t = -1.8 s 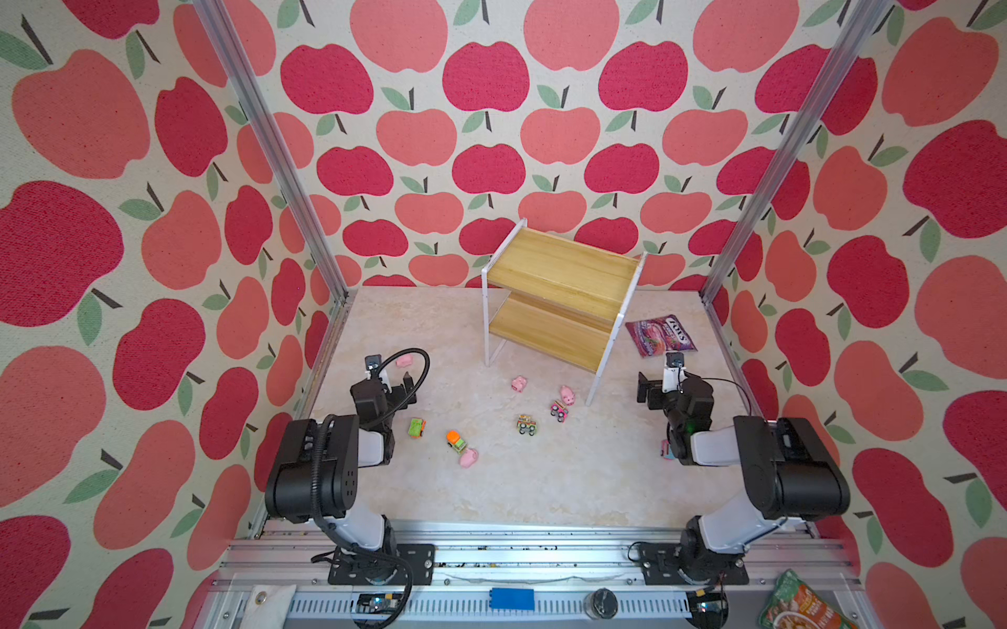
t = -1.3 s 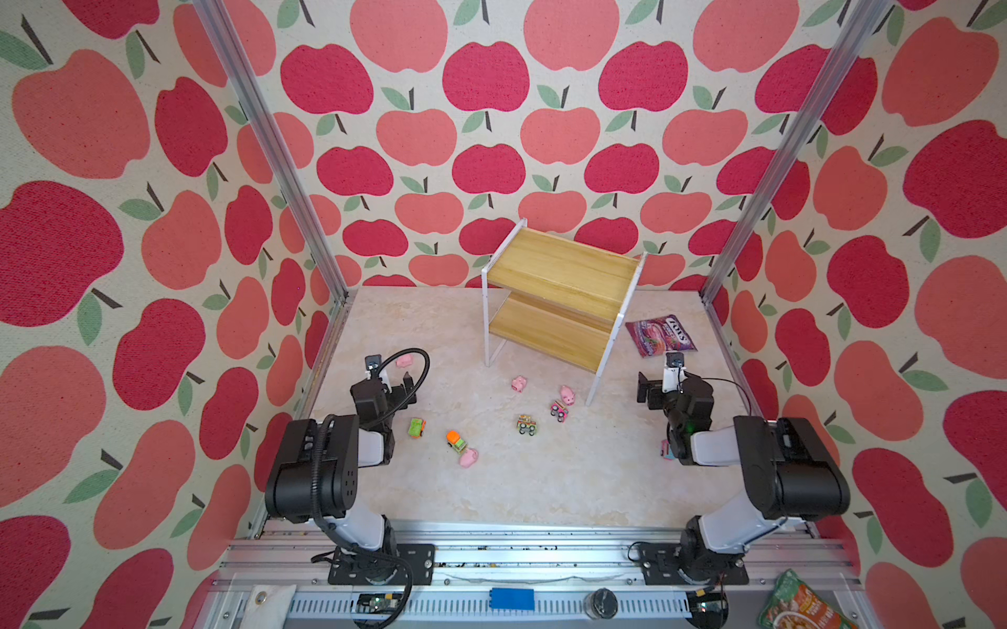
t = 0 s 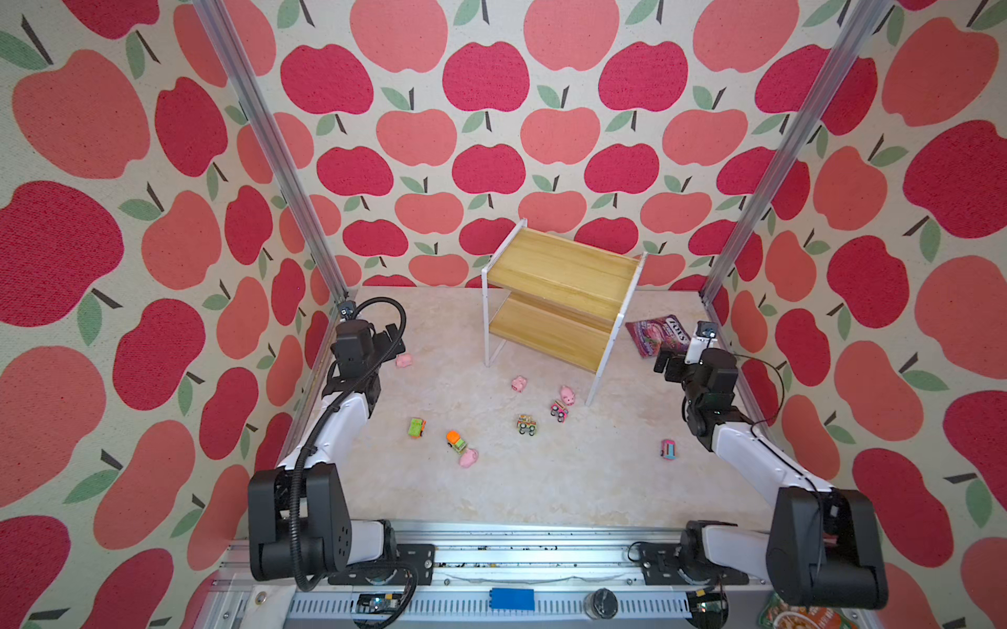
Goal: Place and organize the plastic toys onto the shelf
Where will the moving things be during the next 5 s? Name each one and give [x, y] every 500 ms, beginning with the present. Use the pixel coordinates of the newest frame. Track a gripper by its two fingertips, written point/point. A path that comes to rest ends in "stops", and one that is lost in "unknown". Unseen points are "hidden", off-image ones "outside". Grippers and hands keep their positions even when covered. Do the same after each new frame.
wooden shelf with white frame: [560, 302] [560, 302] [547, 296] [533, 291] [531, 291] [530, 291] [530, 291] [530, 291] [530, 291] [537, 285] [539, 283]
left gripper: [396, 327]/[378, 326] [425, 319]/[412, 308] [423, 322]/[410, 311] [422, 326]/[408, 314] [432, 336]/[416, 325] [442, 340]/[423, 330] [444, 337]/[423, 328] [443, 337]/[423, 327] [445, 344]/[428, 333] [449, 355]/[436, 342] [444, 381]/[436, 365]
right gripper: [661, 348]/[681, 351] [647, 333]/[662, 332] [625, 311]/[636, 313] [604, 288]/[610, 294] [618, 286]/[624, 297] [616, 312]/[626, 322] [592, 346]/[609, 350] [570, 369]/[592, 368] [571, 355]/[593, 353] [587, 332]/[607, 333] [580, 360]/[603, 360]

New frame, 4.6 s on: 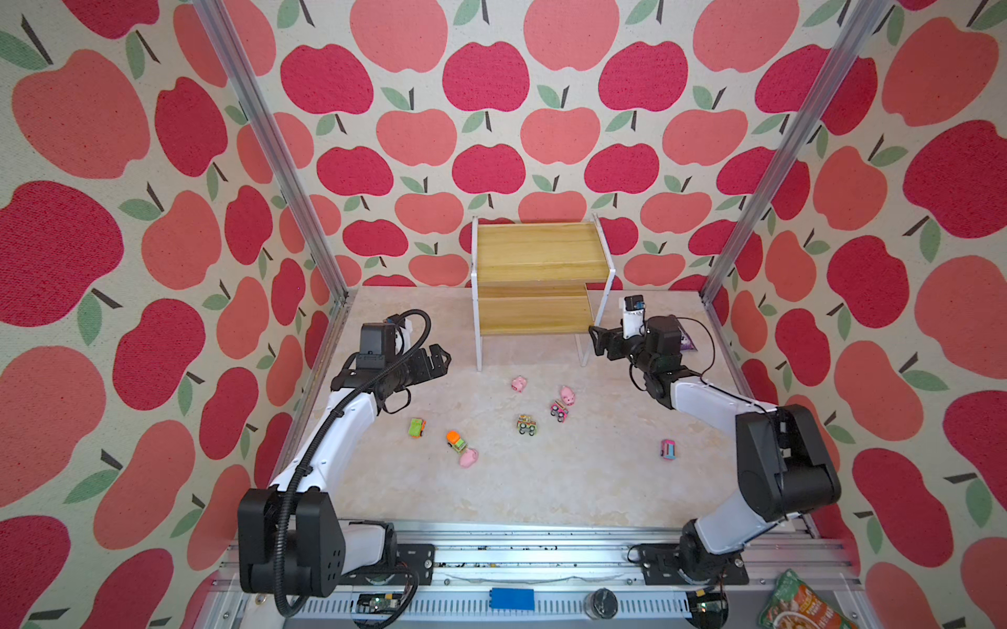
pink toy pig: [566, 395] [566, 395] [566, 395] [566, 395] hidden hidden hidden hidden [568, 337] [566, 322] [568, 314]
left gripper: [450, 357]/[437, 344] [442, 387]/[436, 370] [453, 399]/[447, 380] [461, 409]/[456, 388] [463, 405]/[458, 385] [464, 403]/[459, 382] [466, 399]/[461, 379] [466, 395]/[461, 374] [461, 373]/[448, 357] [458, 373]/[441, 360] [456, 371]/[439, 359]
right gripper: [590, 327]/[610, 329] [577, 368]/[601, 368] [571, 385]/[593, 383] [565, 396]/[585, 393] [560, 392]/[581, 389] [557, 388]/[577, 385] [562, 392]/[574, 388] [568, 382]/[581, 379] [563, 341]/[576, 338] [560, 329]/[573, 326] [562, 319]/[574, 318]

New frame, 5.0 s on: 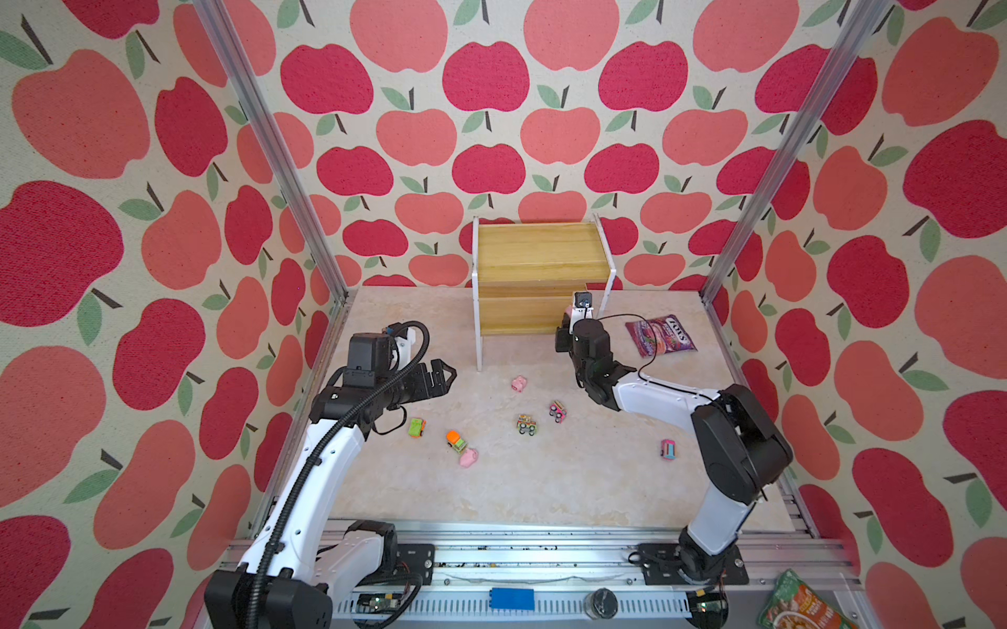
pink toy pig: [467, 458] [467, 458] [467, 458] [467, 458] [467, 458] [467, 458] [467, 458] [467, 458] [467, 458] [467, 458] [487, 437]
right gripper: [562, 319]/[574, 318] [562, 316]/[575, 315] [558, 313]/[579, 312] [562, 312]/[587, 313] [532, 373]/[554, 368] [501, 429]/[516, 414] [476, 473]/[481, 447] [471, 475]/[472, 447] [469, 471]/[469, 449] [469, 467]/[469, 451] [487, 444]/[491, 431]

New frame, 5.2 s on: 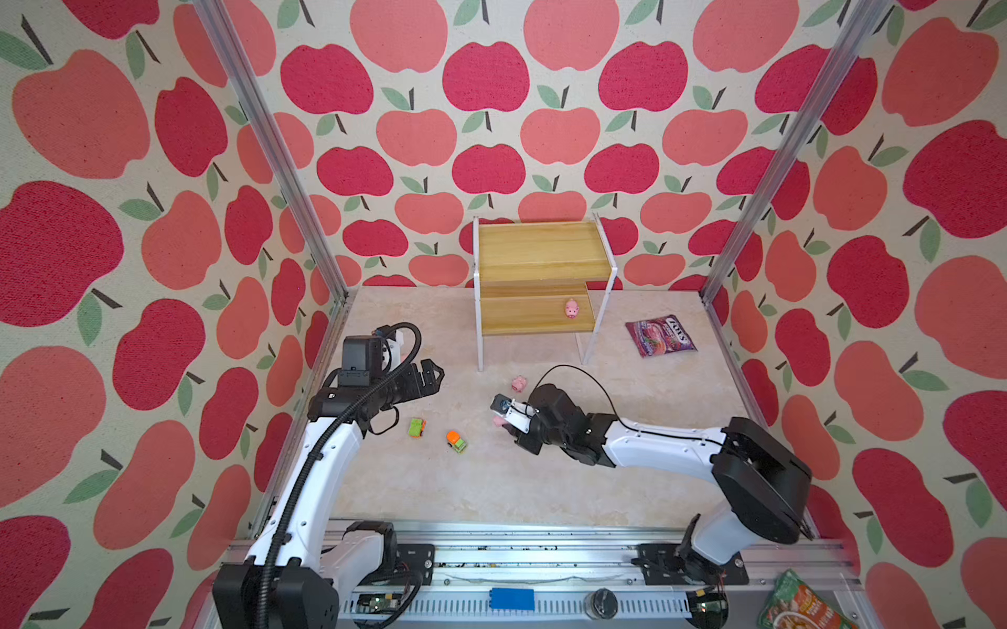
pink toy pig: [504, 418] [573, 392] hidden hidden hidden [593, 404] stops
left gripper: [444, 371]/[430, 359] [454, 375]/[441, 364] [458, 376]/[445, 365] [458, 376]/[445, 366] [463, 379]/[449, 369] stops
right gripper: [502, 426]/[510, 414] [572, 402]/[583, 395] [583, 408]/[597, 403] [577, 403]/[598, 400] [581, 403]/[605, 401] [578, 408]/[603, 402] [577, 407]/[603, 402] [577, 405]/[603, 401] [575, 409]/[600, 401] [579, 410]/[600, 402] [585, 406]/[603, 403]

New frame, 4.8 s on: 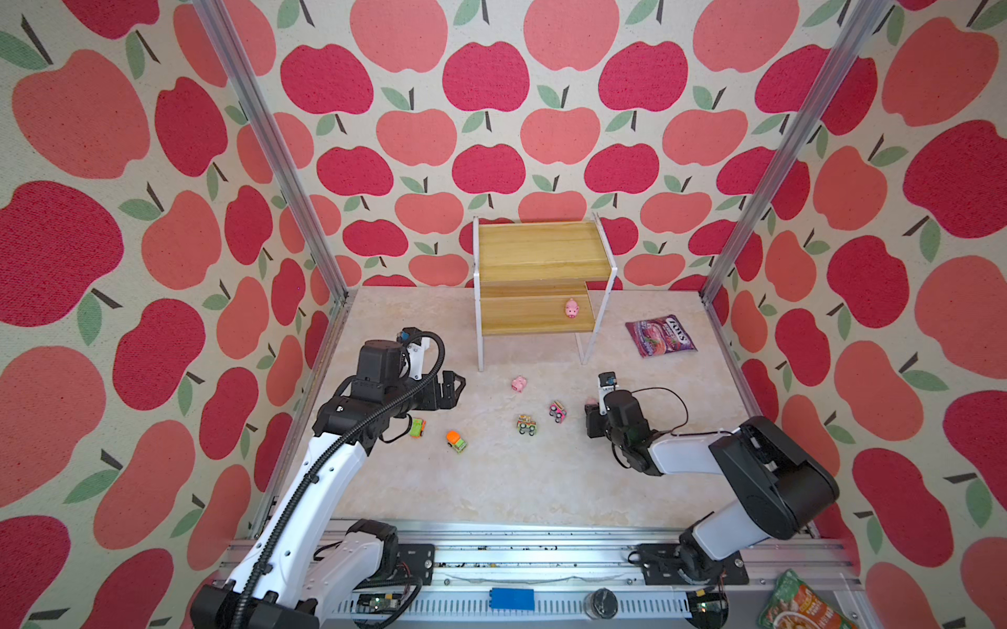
pink toy pig: [593, 404] [593, 404] [594, 403] [594, 398] [588, 373] [566, 339] [554, 323] [552, 315] stops
right gripper: [585, 406]/[603, 403] [584, 407]/[603, 404] [584, 405]/[603, 403] [584, 398]/[602, 397] [579, 375]/[596, 371] [560, 343]/[574, 339] [549, 326]/[562, 323] [546, 317]/[560, 316] [537, 320]/[561, 317] [522, 377]/[545, 369] [508, 404]/[527, 390]

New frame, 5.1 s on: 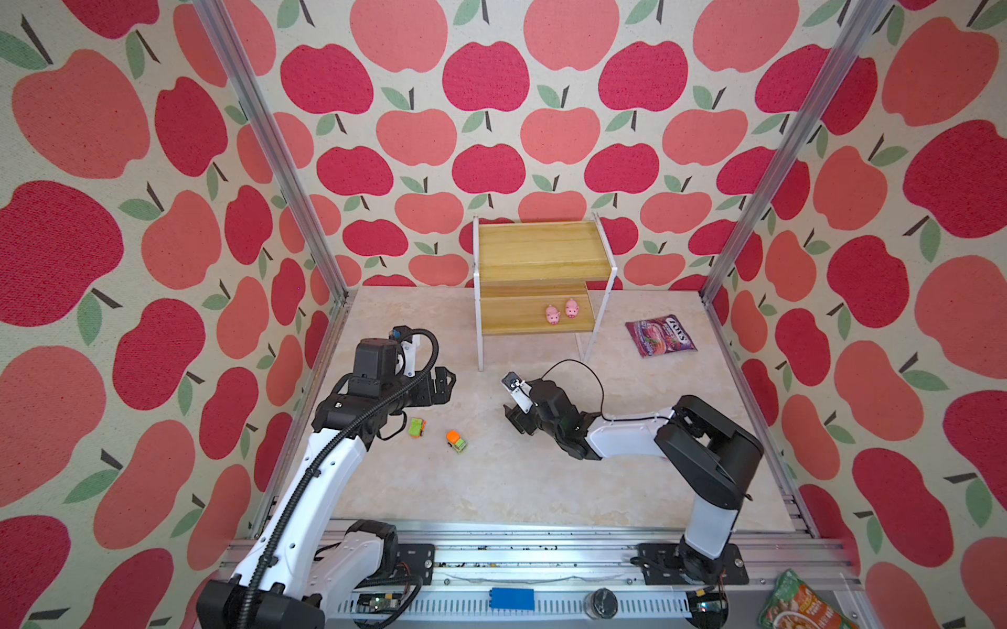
pink toy pig: [518, 384] hidden hidden hidden hidden hidden [604, 406] [604, 399] [604, 395] hidden hidden
right gripper: [505, 407]/[524, 392] [508, 398]/[527, 384] [510, 392]/[525, 381] [533, 387]/[545, 379] [568, 381]/[579, 376] [590, 394]/[600, 388] [599, 399]/[613, 394] [609, 399]/[621, 391] [612, 391]/[621, 379] [604, 390]/[610, 375] [603, 398]/[611, 387]

